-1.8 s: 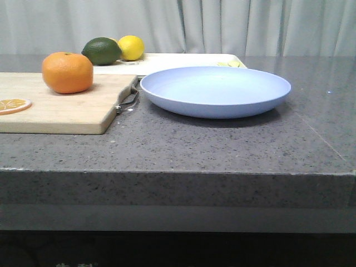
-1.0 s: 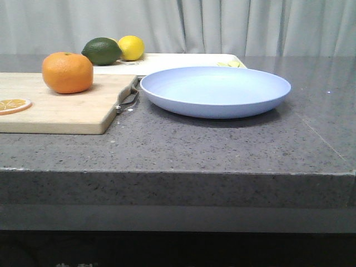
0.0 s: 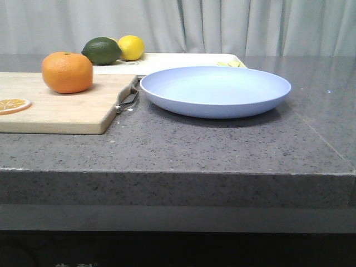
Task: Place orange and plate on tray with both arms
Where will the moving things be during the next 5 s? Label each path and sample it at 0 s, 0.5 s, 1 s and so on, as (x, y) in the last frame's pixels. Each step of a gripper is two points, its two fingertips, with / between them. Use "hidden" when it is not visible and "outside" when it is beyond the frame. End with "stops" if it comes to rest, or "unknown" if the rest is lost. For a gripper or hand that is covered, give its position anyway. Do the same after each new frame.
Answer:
whole orange: (67, 72) (67, 72) (67, 72) (67, 72) (67, 72) (67, 72) (67, 72) (67, 72) (68, 72) (100, 43) (150, 25)
robot's left gripper: outside outside outside outside outside outside/(39, 59) (88, 85)/(130, 83) (99, 112)/(139, 112) (103, 122)/(137, 122) (106, 108)/(137, 108) (201, 62)/(235, 60)

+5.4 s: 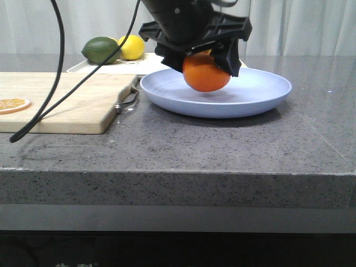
whole orange: (206, 71) (208, 77) (211, 77) stops
robot's left gripper: (244, 111)/(279, 114) (242, 115)/(283, 118) (237, 76)/(281, 78) (239, 79)/(240, 80) (130, 66)/(130, 66) outside outside stops
robot's right gripper: outside outside outside outside outside outside outside outside outside (271, 67)/(313, 77) (271, 83)/(299, 90)

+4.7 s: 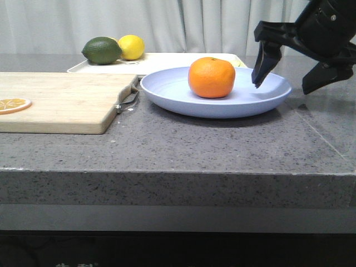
whole orange: (211, 77) (211, 77) (208, 75) (164, 35) (138, 18) (139, 35) (143, 50) (142, 55) stops
light blue plate: (215, 92) (215, 92) (213, 89) (190, 42) (167, 22) (163, 37) (166, 53) (167, 60) stops
robot's right gripper: (266, 76)/(307, 84) (277, 85)/(292, 88) (278, 79)/(283, 80) (261, 23)/(265, 24) (219, 10)/(222, 12) (210, 35)/(212, 36) (211, 40)/(217, 45) (221, 22)/(229, 27) outside outside outside

